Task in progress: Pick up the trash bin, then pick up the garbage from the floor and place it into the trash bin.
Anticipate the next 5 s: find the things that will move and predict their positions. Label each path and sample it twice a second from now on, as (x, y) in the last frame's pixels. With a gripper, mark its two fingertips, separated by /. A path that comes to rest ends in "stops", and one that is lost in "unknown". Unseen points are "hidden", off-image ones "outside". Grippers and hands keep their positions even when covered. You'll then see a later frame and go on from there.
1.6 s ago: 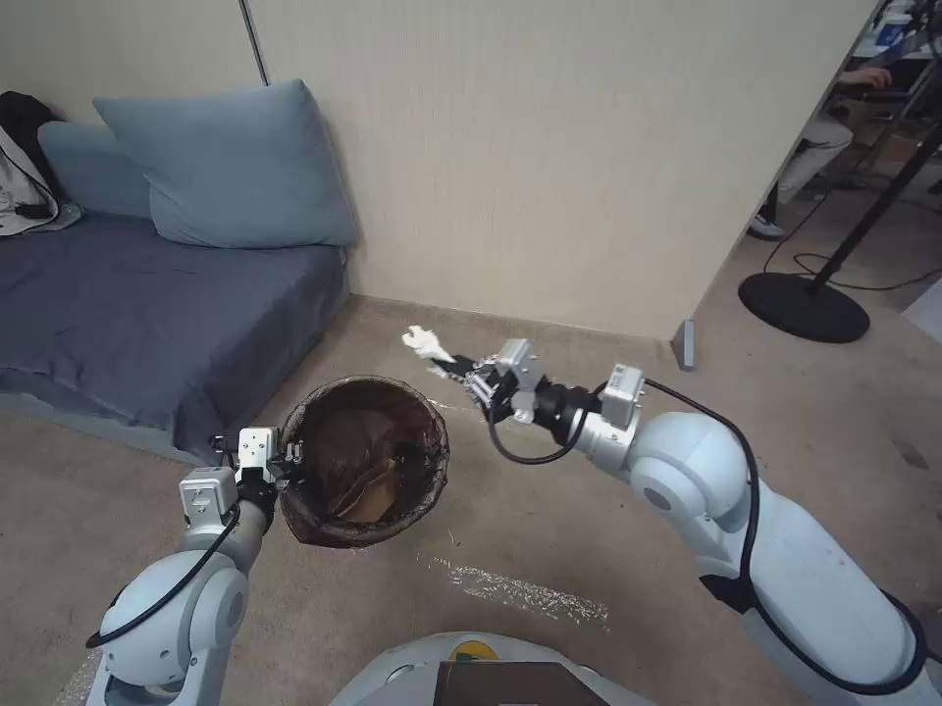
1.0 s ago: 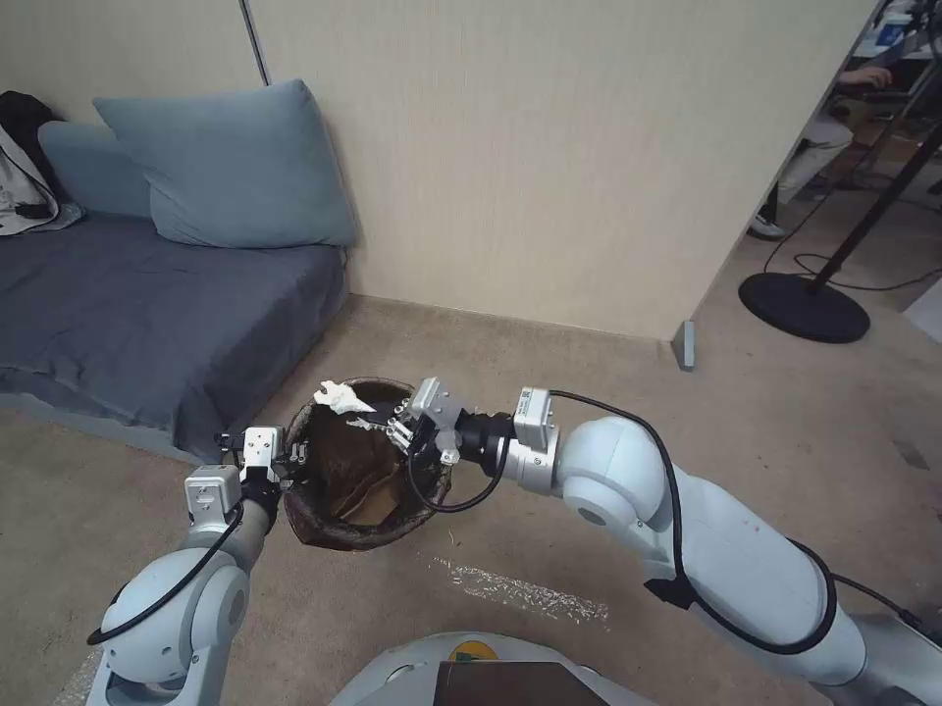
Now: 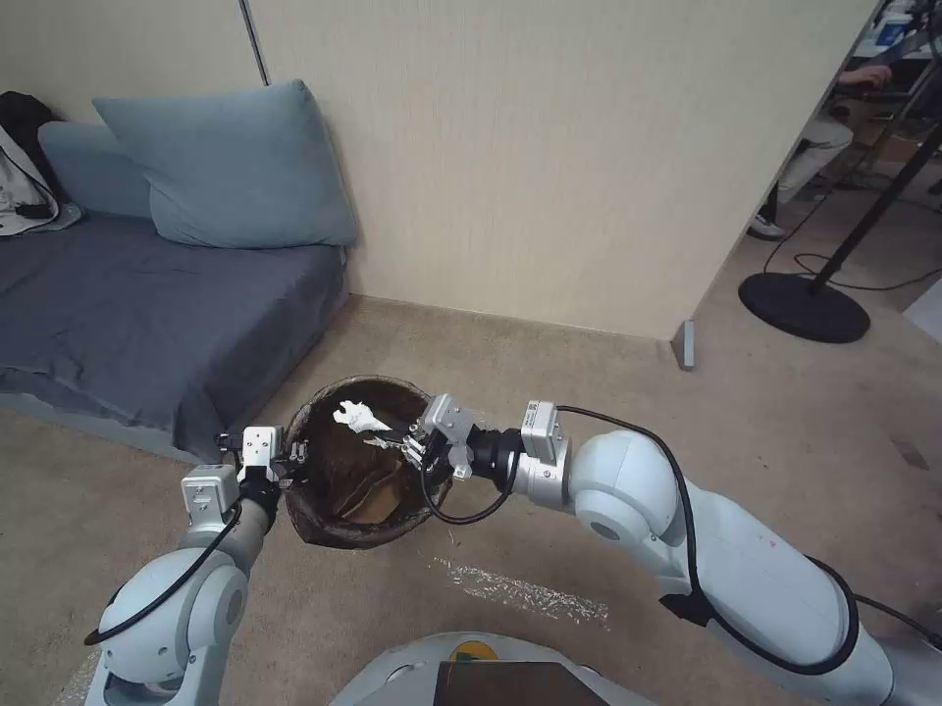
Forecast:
crumpled white tissue: (359, 418) (364, 430) (370, 441) (375, 453) (393, 471) (401, 477) (402, 476) (402, 474) (401, 473) (394, 470) (387, 467)
robot's left gripper: (307, 423)/(310, 423) (307, 421)/(309, 421) (307, 420)/(309, 420) (305, 420)/(308, 419) (307, 419)/(309, 419) (305, 419)/(308, 419) (305, 421)/(307, 420) (300, 419)/(303, 419) (294, 416)/(297, 416) (289, 415)/(291, 415) (287, 414)/(289, 414)
robot's right gripper: (377, 436)/(377, 436) (379, 453)/(379, 454) (391, 463)/(391, 463) (400, 445)/(379, 476) (420, 427)/(381, 482) (441, 380)/(395, 433) (527, 349)/(469, 376) (607, 350)/(543, 361) (655, 400)/(587, 404) (661, 419)/(591, 419) (663, 431)/(593, 429)

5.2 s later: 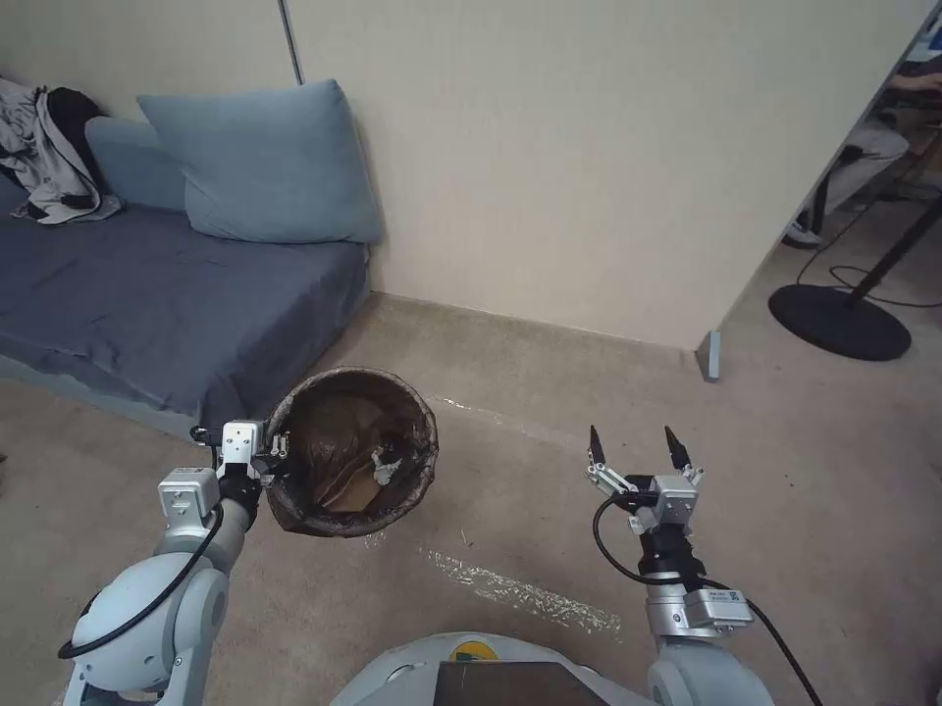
long yellow snack wrapper: hidden hidden (130, 396) (160, 378) (228, 348) (290, 327) (348, 314) (406, 308) (464, 302) (505, 304) (509, 309)
robot's right gripper: (663, 431)/(594, 429) (663, 428)/(593, 425) (665, 428)/(596, 425) (668, 430)/(599, 425) (668, 430)/(600, 426) (669, 432)/(601, 427) (674, 433)/(605, 426) (674, 433)/(606, 426) (680, 430)/(611, 422) stops

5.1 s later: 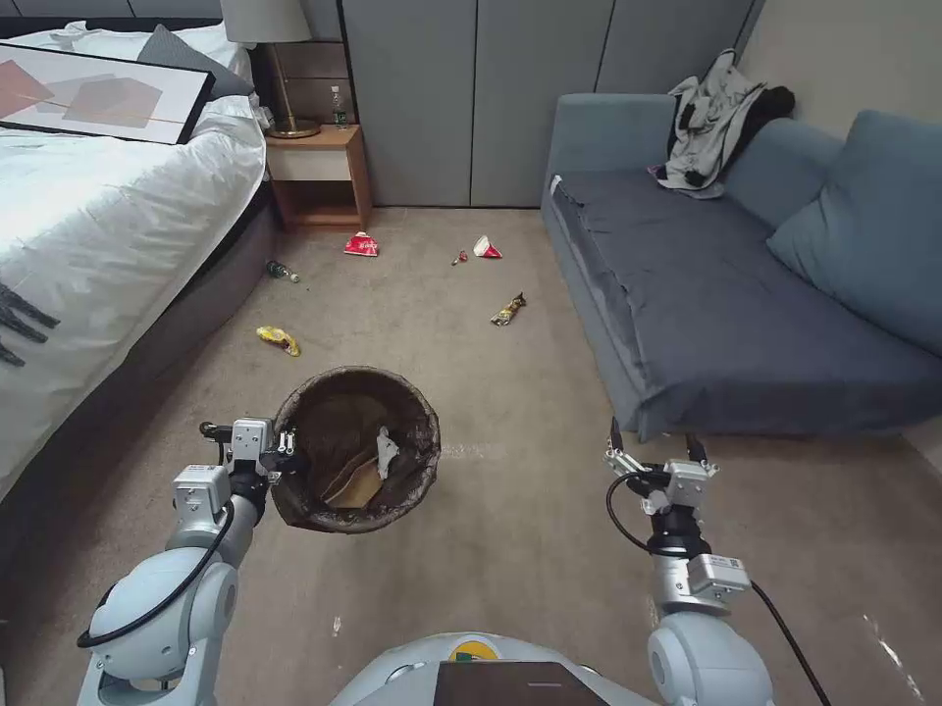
trash bin with brown liner: (356, 450) (356, 450) (356, 448) (358, 446) (358, 445) (357, 440) stops
crumpled white tissue: (386, 452) (387, 450) (386, 448) (387, 447) (387, 446) (388, 440) (388, 435) stops
long yellow snack wrapper: (509, 310) (514, 338) (519, 373) (524, 409) (529, 444) (530, 450) (531, 455) stops
robot's left gripper: (293, 410)/(295, 410) (293, 410)/(296, 410) (293, 409)/(296, 409) (293, 407)/(296, 407) (294, 407)/(297, 407) (293, 404)/(295, 404) (292, 396)/(295, 396) (283, 391)/(286, 391) stops
robot's right gripper: (683, 429)/(615, 420) (682, 430)/(613, 421) (679, 429)/(611, 421) (678, 424)/(610, 416) (676, 421)/(608, 414) (667, 423)/(600, 416) (610, 404)/(553, 403) (558, 414)/(509, 412) (539, 416)/(494, 411) (533, 417)/(491, 410) (549, 441)/(507, 430)

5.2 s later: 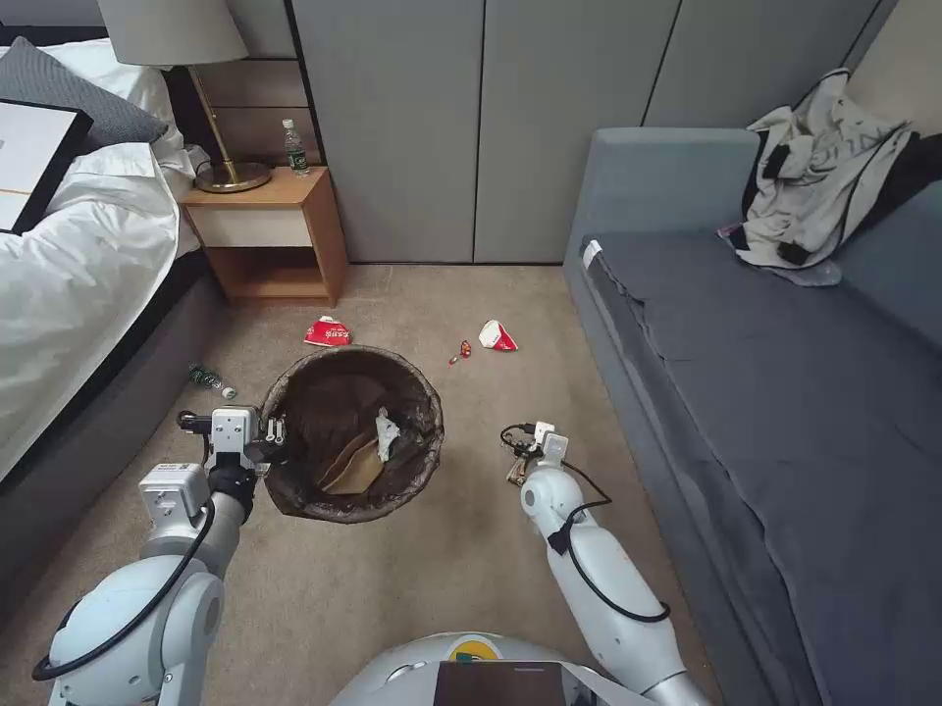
long yellow snack wrapper: (531, 457) (531, 457) (531, 457) (531, 457) (531, 457) (531, 456) (540, 426) (536, 385) (515, 330) (453, 328) (364, 362)
robot's left gripper: (282, 395)/(285, 395) (285, 395)/(288, 395) (287, 396)/(289, 396) (288, 396)/(291, 396) (292, 393)/(294, 393) (293, 392)/(296, 392) (295, 392)/(298, 392) (297, 396)/(300, 396) stops
robot's right gripper: (548, 445)/(507, 433) (552, 453)/(511, 440) (552, 461)/(513, 449) (552, 466)/(512, 454) (542, 462)/(517, 454) (533, 460)/(528, 459) (534, 447)/(534, 447) (546, 379)/(546, 379) (528, 332)/(528, 332) (454, 325)/(454, 325) (375, 378)/(375, 378)

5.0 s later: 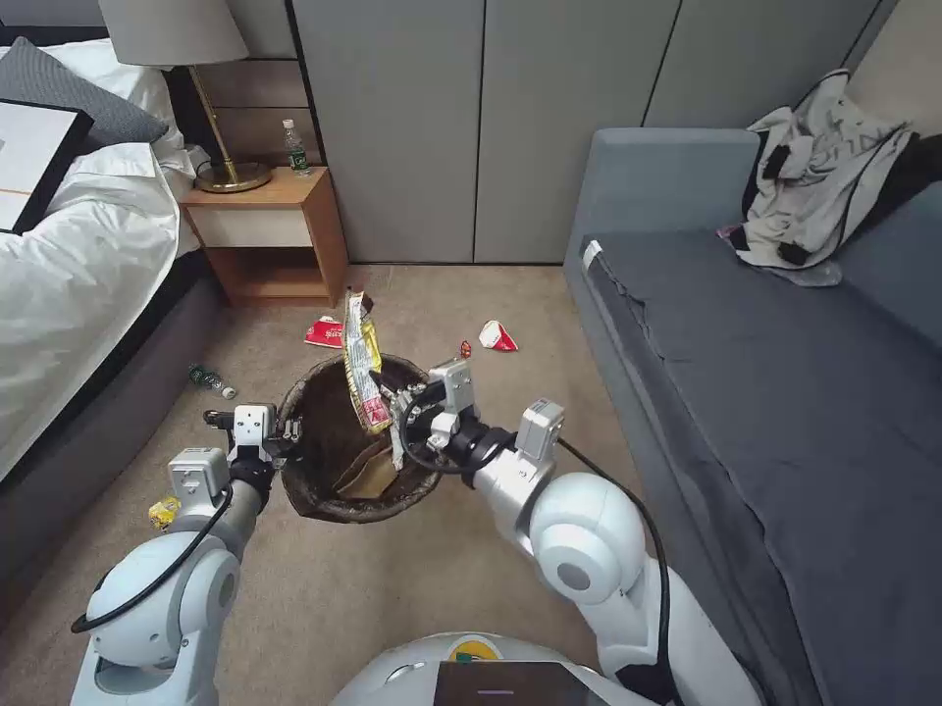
crumpled white tissue: (399, 444) hidden hidden hidden (400, 432) (394, 429) stops
long yellow snack wrapper: (364, 362) (358, 387) (368, 435) (375, 434) (372, 430) (366, 424) stops
robot's left gripper: (301, 399)/(303, 399) (301, 399)/(304, 399) (303, 397)/(305, 397) (305, 396)/(307, 396) (299, 394)/(302, 394) (292, 387)/(294, 387) stops
robot's right gripper: (375, 378)/(375, 378) (369, 404)/(369, 404) (384, 396)/(354, 409) (412, 376)/(352, 402) (496, 321)/(433, 341) (609, 347)/(543, 353) (639, 385)/(572, 387) (638, 391)/(571, 392) stops

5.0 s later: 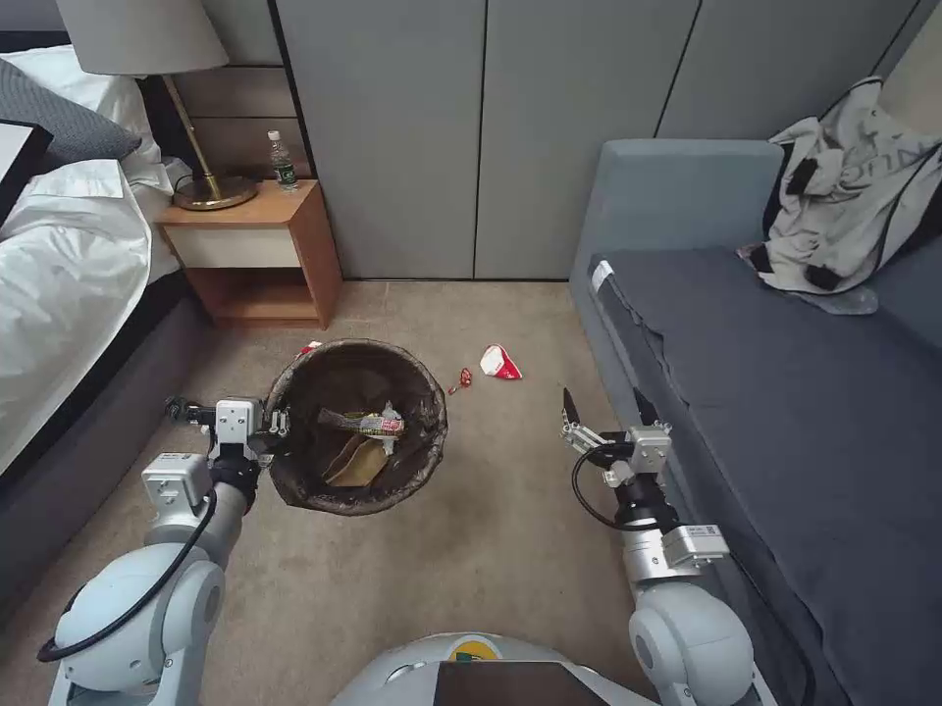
robot's right gripper: (632, 392)/(566, 392) (627, 390)/(562, 391) (624, 391)/(560, 391) (618, 388)/(554, 389) (616, 387)/(553, 389) (613, 390)/(550, 392) (587, 381)/(531, 387) (548, 402)/(501, 409) (525, 410)/(484, 415) (530, 433)/(492, 436) (534, 444)/(496, 447)

